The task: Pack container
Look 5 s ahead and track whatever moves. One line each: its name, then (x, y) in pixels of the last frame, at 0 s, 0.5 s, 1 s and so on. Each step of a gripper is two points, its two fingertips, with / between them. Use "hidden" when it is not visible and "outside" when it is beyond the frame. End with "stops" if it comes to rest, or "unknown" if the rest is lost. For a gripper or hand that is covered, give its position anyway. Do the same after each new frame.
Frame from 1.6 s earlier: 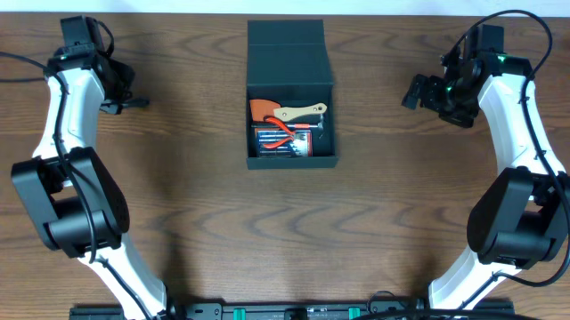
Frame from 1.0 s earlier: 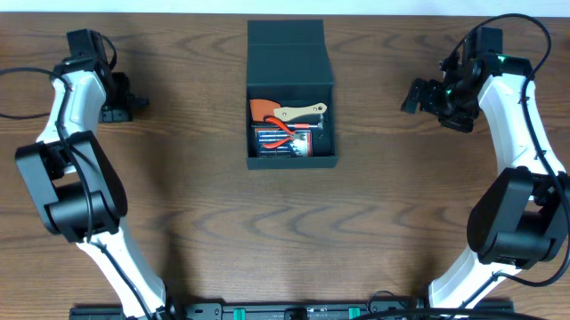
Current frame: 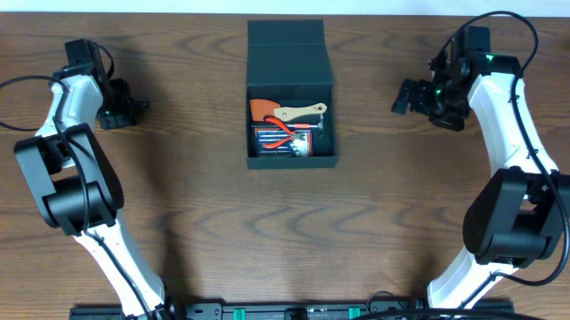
black-handled screwdriver: (120, 105) (123, 107) (127, 114) (133, 125) (135, 121) (136, 119) hidden hidden hidden hidden hidden
left gripper: (128, 95)/(132, 123) (123, 97)/(127, 124) (123, 105)/(126, 127) (129, 119)/(132, 130) (139, 115)/(140, 126) (159, 108)/(160, 118) (197, 95)/(196, 105) (235, 83)/(232, 92) (278, 106)/(276, 116) (285, 113)/(284, 125) (230, 83)/(227, 99)
right gripper: (393, 109)/(401, 114) (391, 109)/(399, 114) (390, 109)/(398, 114) (390, 109)/(398, 114) (390, 109)/(398, 114) (390, 109)/(398, 113) (390, 108)/(398, 112) (390, 107)/(398, 111) (390, 107)/(398, 111) (390, 107)/(398, 112) (395, 88)/(400, 95)

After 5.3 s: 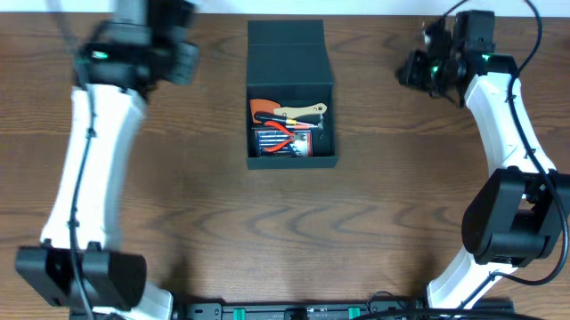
dark box with hinged lid: (290, 96) (290, 96) (290, 95) (287, 92) (285, 91) (284, 89) (283, 87) (282, 85) (282, 82) stops
left gripper: (189, 60)/(185, 78) (175, 58)/(174, 65) (209, 78)/(208, 82) (239, 75)/(238, 79) (230, 70)/(230, 74) (222, 66)/(221, 70) (218, 60)/(217, 64) (229, 48)/(228, 53) (240, 36)/(239, 42) (246, 31)/(245, 37) (232, 16)/(230, 22)
right gripper: (398, 74)/(401, 82) (363, 61)/(365, 66) (333, 77)/(335, 82) (328, 69)/(329, 77) (327, 70)/(329, 77) (327, 70)/(329, 76) (327, 70)/(328, 75) (325, 65)/(327, 72) (324, 61)/(325, 70) (327, 52)/(328, 64) (326, 31)/(328, 39)

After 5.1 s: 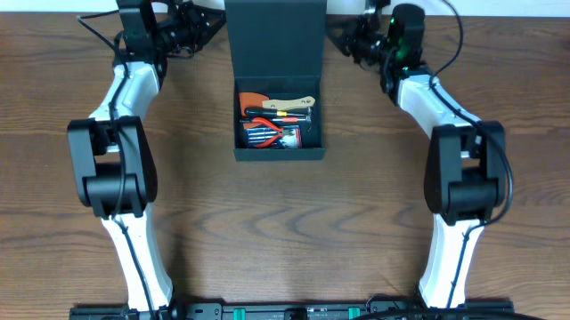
dark box with hinged lid: (278, 80) (277, 98) (277, 112) (279, 112) (274, 116) stops
left gripper: (228, 12)/(226, 18) (224, 51)/(222, 58) (222, 85)/(221, 93) (230, 100)/(230, 110) (228, 117)/(228, 127) (226, 135)/(225, 144) (242, 142)/(241, 151) (235, 122)/(234, 132) (250, 122)/(250, 132) (262, 129)/(261, 138) (219, 110)/(222, 141)
right gripper: (326, 27)/(328, 34) (323, 57)/(325, 64) (324, 85)/(327, 91) (344, 99)/(345, 108) (326, 118)/(329, 128) (308, 137)/(313, 149) (315, 128)/(321, 140) (309, 121)/(316, 135) (305, 121)/(312, 135) (306, 112)/(313, 125) (348, 95)/(358, 87)

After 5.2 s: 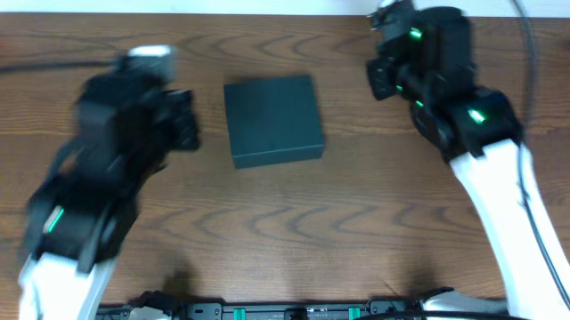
left gripper: (190, 96)/(196, 142) (36, 191)/(113, 182) (42, 231)/(129, 221) (46, 234)/(131, 227) stops
right gripper: (374, 89)/(387, 67) (489, 67)/(557, 55) (497, 169)/(556, 156) (469, 193)/(551, 172) (458, 220)/(536, 196) (429, 195)/(501, 171) (393, 177)/(449, 161) (387, 180)/(437, 171) (384, 185)/(432, 178) stops

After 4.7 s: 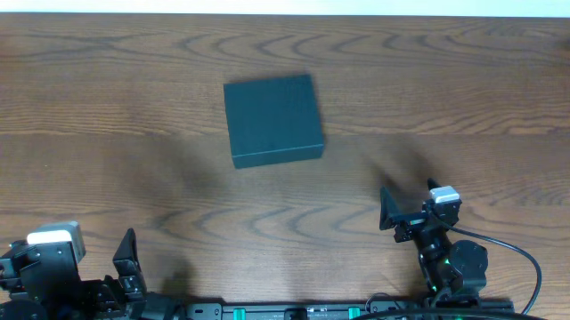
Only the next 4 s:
left gripper: (46, 235)/(131, 228) (46, 235)/(131, 228) (56, 202)/(136, 187) (92, 177)/(151, 163) (107, 183)/(162, 170) (107, 188)/(160, 173) stops

